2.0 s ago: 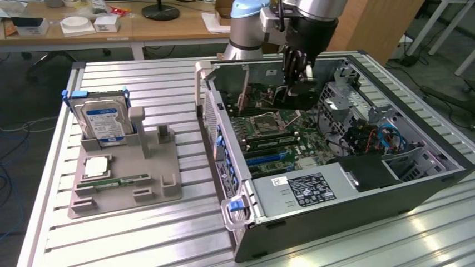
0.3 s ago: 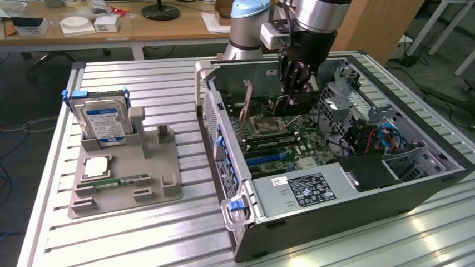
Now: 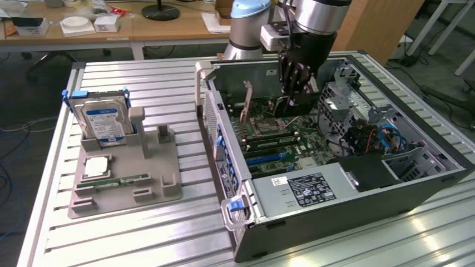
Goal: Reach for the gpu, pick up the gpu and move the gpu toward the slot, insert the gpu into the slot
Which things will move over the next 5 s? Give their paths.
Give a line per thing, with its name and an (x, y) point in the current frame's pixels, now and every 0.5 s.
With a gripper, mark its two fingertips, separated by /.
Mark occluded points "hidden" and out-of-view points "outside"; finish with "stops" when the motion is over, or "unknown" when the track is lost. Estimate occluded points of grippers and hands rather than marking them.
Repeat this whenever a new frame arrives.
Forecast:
black graphics card: (281, 105) (282, 108) (283, 111) (283, 113) (281, 115) (280, 116) (279, 116) (278, 117) stops
gripper: (284, 106)/(288, 111) (285, 109)/(288, 114) (287, 112)/(290, 118) (286, 115)/(290, 120) (284, 116)/(287, 122) (284, 116)/(287, 122) (284, 116)/(287, 122) (284, 116)/(287, 122) (282, 117)/(285, 122) stops

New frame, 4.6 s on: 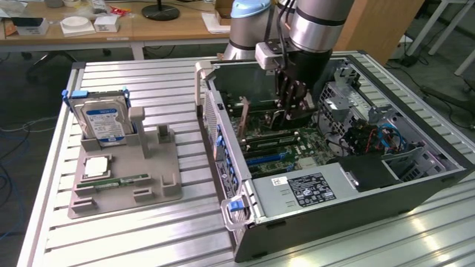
black graphics card: (277, 119) (277, 121) (277, 124) (277, 126) (276, 128) (275, 130) (274, 132) (273, 135) (272, 137) stops
gripper: (281, 119)/(285, 124) (282, 120)/(285, 125) (283, 122)/(286, 127) (283, 125)/(287, 131) (282, 128)/(285, 133) (282, 129)/(285, 135) (282, 132)/(285, 138) (279, 135)/(282, 141) (277, 137)/(280, 143) (277, 139)/(280, 144) (275, 140)/(278, 146)

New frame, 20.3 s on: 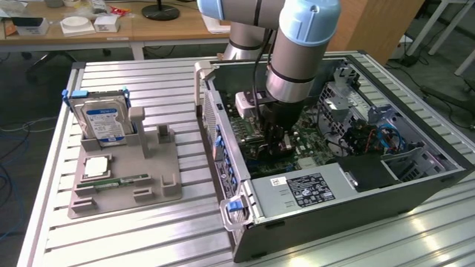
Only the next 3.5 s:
gripper: (266, 152)/(268, 157) (265, 151)/(268, 158) (266, 149)/(269, 157) (267, 146)/(270, 155) (268, 143)/(272, 152) (269, 140)/(273, 148) (269, 139)/(273, 147) (271, 143)/(272, 144)

